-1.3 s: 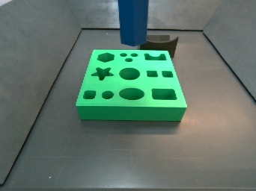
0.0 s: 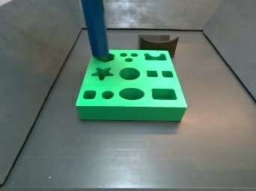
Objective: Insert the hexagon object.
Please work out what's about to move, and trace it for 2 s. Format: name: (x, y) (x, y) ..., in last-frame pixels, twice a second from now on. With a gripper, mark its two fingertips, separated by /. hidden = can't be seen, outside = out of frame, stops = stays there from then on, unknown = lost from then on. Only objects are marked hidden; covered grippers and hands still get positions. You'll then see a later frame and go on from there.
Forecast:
blue hexagonal peg: (96, 25) (100, 30) (103, 35) (100, 39) (101, 43)
robot gripper: outside outside (90, 26)/(113, 25) (88, 31)/(110, 30) (89, 34)/(111, 34)

